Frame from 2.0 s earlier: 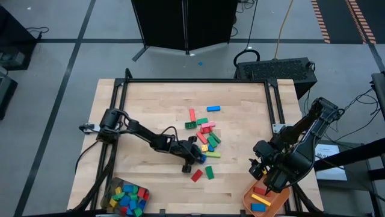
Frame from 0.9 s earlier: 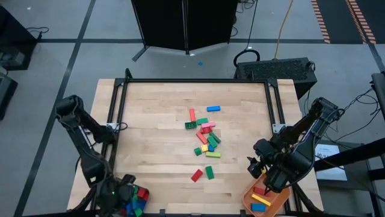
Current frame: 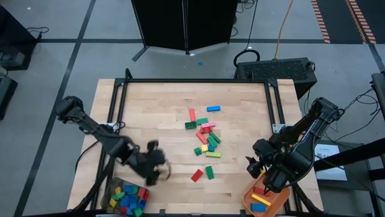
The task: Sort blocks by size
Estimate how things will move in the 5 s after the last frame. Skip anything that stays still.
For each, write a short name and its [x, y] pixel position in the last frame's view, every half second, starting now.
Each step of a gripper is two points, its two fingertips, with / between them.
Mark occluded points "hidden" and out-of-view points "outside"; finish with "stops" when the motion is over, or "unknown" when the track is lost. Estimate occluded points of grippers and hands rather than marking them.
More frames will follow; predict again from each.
red rectangular block: [197, 175] [197, 175] [197, 175] hidden hidden hidden [183, 180] [185, 177] hidden hidden hidden
robot's left gripper: [167, 162]/[166, 173] [193, 155]/[196, 165] [201, 164]/[205, 173] [196, 166]/[200, 174] [197, 172]/[194, 181] [187, 175]/[181, 182] [185, 173]/[179, 180] [182, 173]/[180, 177] [138, 186]/[136, 192] [118, 184]/[116, 190] [118, 187]/[114, 195]

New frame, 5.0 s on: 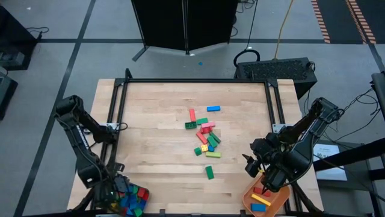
green rectangular block: [209, 172] [209, 172] [209, 172] [209, 172] [208, 173] [202, 176] [202, 176] [202, 176] [205, 172] hidden hidden
robot's left gripper: [118, 187]/[114, 195] [138, 180]/[136, 191] [204, 157]/[200, 168] [214, 163]/[207, 171] [216, 163]/[209, 169] [208, 166]/[201, 173] [207, 171]/[199, 178] [205, 171]/[198, 178] [205, 170]/[202, 174] [172, 170]/[170, 175] [134, 189]/[133, 195]
robot's right gripper: [243, 154]/[250, 145] [243, 154]/[250, 145] [243, 154]/[250, 144] [244, 154]/[250, 145] [244, 154]/[250, 145] [244, 154]/[250, 145] [243, 155]/[249, 145] [243, 155]/[249, 145] [243, 155]/[249, 145] [240, 153]/[246, 143] [232, 148]/[238, 139]

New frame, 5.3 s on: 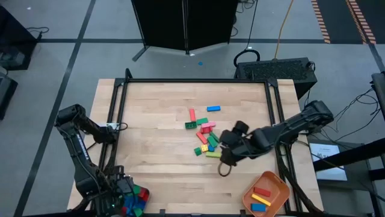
robot's left gripper: [126, 185]/[126, 199] [124, 186]/[123, 202] [128, 183]/[128, 199] [134, 179]/[135, 194] [154, 163]/[156, 178] [205, 138]/[200, 151] [220, 138]/[219, 151] [215, 139]/[214, 152] [214, 138]/[215, 151] [214, 136]/[217, 148] [208, 137]/[213, 148]
robot's right gripper: [221, 145]/[226, 135] [210, 160]/[209, 149] [218, 155]/[217, 145] [217, 159]/[217, 149] [218, 147]/[221, 137] [228, 150]/[233, 141] [232, 154]/[236, 145] [234, 155]/[238, 146] stops

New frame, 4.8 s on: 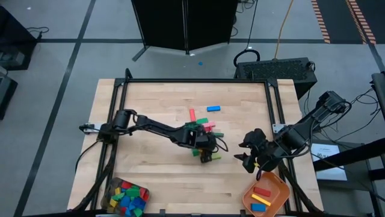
green rectangular block: hidden hidden hidden hidden hidden [226, 132] [226, 135] [226, 141] [234, 152] [250, 168] [265, 183]
small green cube: [196, 152] [193, 152] [191, 154] [189, 155] stops
small yellow brick: [200, 148] hidden hidden hidden [192, 148] stops
robot's left gripper: [207, 141]/[210, 152] [213, 140]/[209, 152] [214, 141]/[207, 150] [210, 145]/[202, 152] [210, 143]/[207, 146] [223, 127]/[222, 133] [227, 140]/[226, 146] [227, 141]/[226, 147] [227, 141]/[226, 147] [217, 141]/[213, 155] [210, 135]/[207, 151]
robot's right gripper: [235, 155]/[239, 146] [235, 157]/[239, 147] [236, 157]/[239, 147] [236, 157]/[239, 147] [234, 153]/[238, 143] [240, 153]/[243, 142] [236, 151]/[240, 138] [226, 153]/[229, 139] [226, 148]/[227, 142] [230, 152]/[232, 146] [263, 185]/[264, 181]

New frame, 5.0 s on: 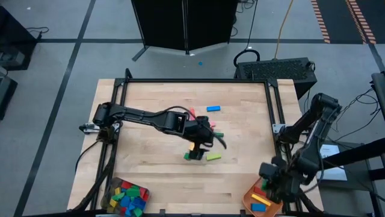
green rectangular block: [266, 184] hidden hidden hidden hidden [268, 199] stops
long dark green block: [217, 134] [217, 134] [217, 134] [217, 136] [218, 138] [220, 141] [223, 142] [224, 141] [225, 145] [235, 158] [252, 177]
robot's left gripper: [211, 134]/[209, 150] [216, 131]/[214, 144] [214, 128]/[214, 139] [214, 133]/[213, 135] [215, 131]/[215, 132] [214, 138]/[214, 140] [217, 139]/[216, 141] [218, 139]/[217, 141] [217, 138]/[217, 141] [209, 139]/[207, 148] [213, 149]/[212, 158]
robot's right gripper: [265, 187]/[266, 182] [262, 195]/[266, 184] [262, 194]/[266, 184] [263, 193]/[265, 185] [246, 169]/[247, 161] [236, 152]/[238, 139] [228, 147]/[231, 134] [223, 146]/[224, 137] [222, 143]/[223, 141] [243, 172]/[244, 171] [267, 192]/[268, 189]

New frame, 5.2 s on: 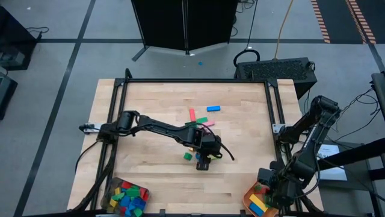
long lime green block: [214, 157] [214, 157] [214, 157] [216, 150] [218, 144] [220, 142] stops
robot's left gripper: [212, 153]/[211, 161] [212, 151]/[212, 160] [207, 152]/[207, 159] [208, 154]/[208, 157] [212, 142]/[212, 146] stops
robot's right gripper: [266, 195]/[267, 186] [266, 195]/[268, 184] [266, 195]/[268, 184] [258, 189]/[260, 178] [243, 161]/[249, 156] [234, 140]/[240, 137] [224, 142]/[229, 138] [222, 143]/[227, 138] [221, 143]/[227, 138] [219, 143]/[223, 138] [219, 142]/[220, 140]

